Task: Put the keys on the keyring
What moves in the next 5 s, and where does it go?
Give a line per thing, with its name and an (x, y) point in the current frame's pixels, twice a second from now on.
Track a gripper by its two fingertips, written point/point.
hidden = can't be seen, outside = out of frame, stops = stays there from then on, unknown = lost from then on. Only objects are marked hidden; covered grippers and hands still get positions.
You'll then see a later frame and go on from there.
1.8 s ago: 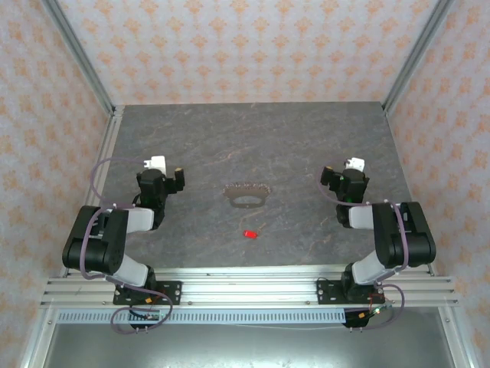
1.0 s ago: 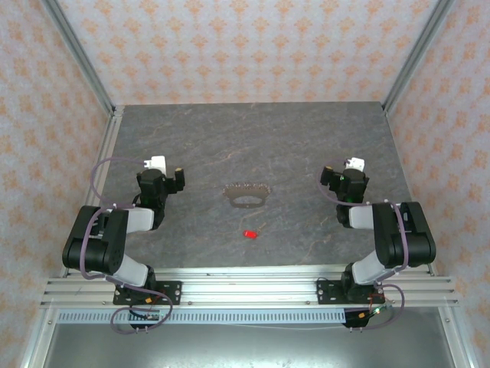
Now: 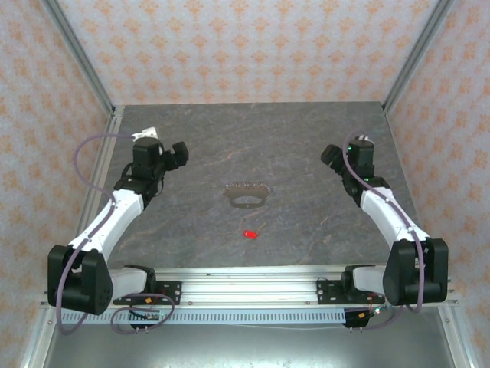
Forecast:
robot's left gripper: (153, 154)/(180, 146) (208, 186)/(233, 181) (223, 191)/(246, 184) (227, 188)/(249, 180) (221, 180)/(243, 171) (223, 170)/(245, 162) (231, 186)/(253, 178) (230, 189)/(251, 181) (227, 184)/(248, 175) (228, 179)/(249, 170) (227, 167)/(248, 158)
robot's right gripper: (330, 151)/(349, 163) (288, 179)/(306, 185) (271, 193)/(286, 195) (267, 190)/(280, 192) (260, 190)/(271, 191) (262, 189)/(273, 190) (260, 186)/(274, 186) (258, 189)/(271, 189) stops

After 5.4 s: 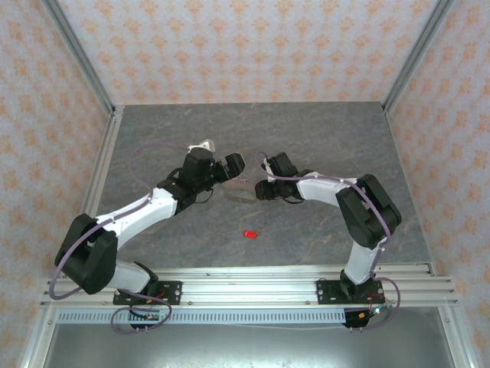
robot's left gripper: (220, 170)/(241, 160) (217, 171)/(238, 161) (216, 171)/(237, 162) (216, 172)/(237, 162) (216, 172)/(237, 162) (214, 173)/(235, 163) (212, 174)/(233, 164) stops
robot's right gripper: (259, 192)/(268, 190) (258, 189)/(268, 187) (256, 186)/(266, 184) (256, 191)/(264, 190) (250, 195)/(258, 194) (261, 191)/(269, 191) (254, 199)/(261, 198) stops

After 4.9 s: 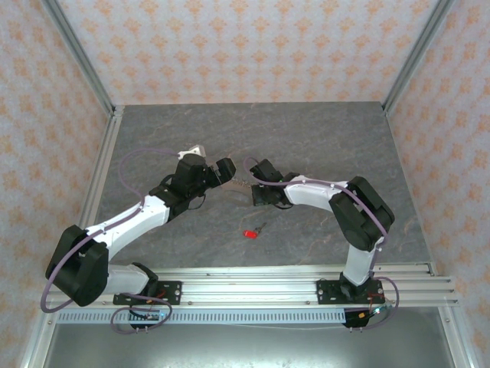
metal key organizer with rings: (239, 191) (242, 177) (247, 159) (250, 167) (257, 172) (234, 172) (237, 189) stops
robot's left gripper: (209, 174)/(231, 164) (199, 164)/(221, 153) (200, 151)/(220, 142) (223, 143)/(238, 135) (221, 148)/(239, 139) (213, 150)/(232, 141) (211, 160)/(231, 151) stops
robot's right gripper: (261, 195)/(261, 195) (258, 157)/(258, 157) (261, 144)/(261, 144) (265, 145)/(265, 145) (267, 156)/(267, 156) (247, 154)/(247, 154) (258, 195)/(258, 195) (258, 193)/(263, 193) (263, 196)/(268, 197) (259, 195)/(264, 195) (257, 192)/(262, 193)

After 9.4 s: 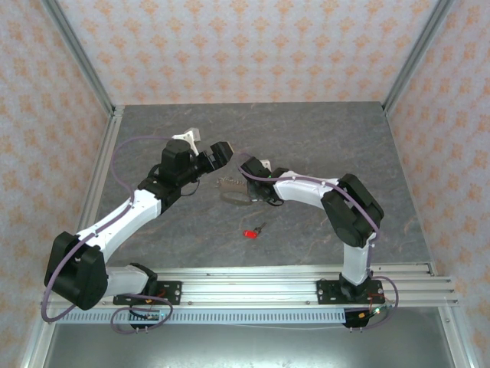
metal key organizer with rings: (238, 191) (240, 188) (242, 185) (243, 182) (245, 146) (258, 137) (257, 143) (255, 146) (252, 149) (256, 149) (260, 149)
robot's left gripper: (210, 156)/(230, 147) (210, 157)/(230, 147) (211, 157)/(230, 148) (210, 150)/(230, 140) (204, 119)/(223, 107) (215, 116)/(230, 108) (233, 109)/(238, 106) (246, 118)/(251, 116) (250, 121)/(255, 119) (255, 125)/(258, 124) (256, 129)/(258, 128)
robot's right gripper: (259, 191)/(262, 190) (259, 191)/(262, 190) (261, 191)/(261, 191) (262, 172)/(262, 172) (267, 123)/(267, 123) (261, 113)/(261, 113) (263, 116)/(263, 116) (260, 126)/(260, 126) stops

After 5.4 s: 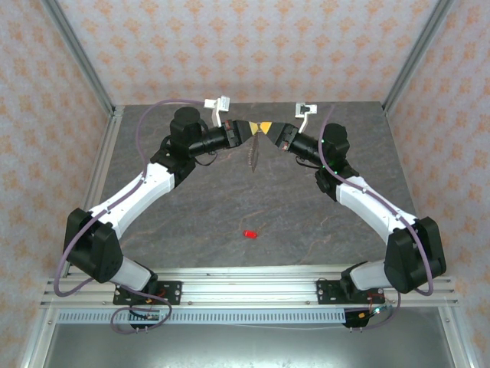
metal key organizer with rings: (253, 150) (260, 147) (269, 146) (274, 152) (275, 156) (274, 156) (273, 155) (271, 154) (272, 148) (274, 143) (273, 141)
robot's left gripper: (256, 127)/(257, 127) (257, 127)/(258, 127) (265, 122)/(265, 122) (271, 130)/(271, 130) (273, 132)/(273, 132) (273, 131)/(273, 131) (273, 130)/(273, 130) (261, 127)/(271, 129) (251, 122)/(258, 119) (265, 117)/(269, 115) (270, 115)/(273, 113)
robot's right gripper: (262, 125)/(262, 125) (265, 124)/(267, 126) (291, 118)/(295, 123) (284, 124)/(287, 127) (281, 128)/(283, 130) (279, 130)/(280, 131) (278, 131)/(278, 131) (278, 131)/(278, 131) (281, 126)/(281, 126) (281, 121)/(281, 121) (279, 119)/(279, 119)

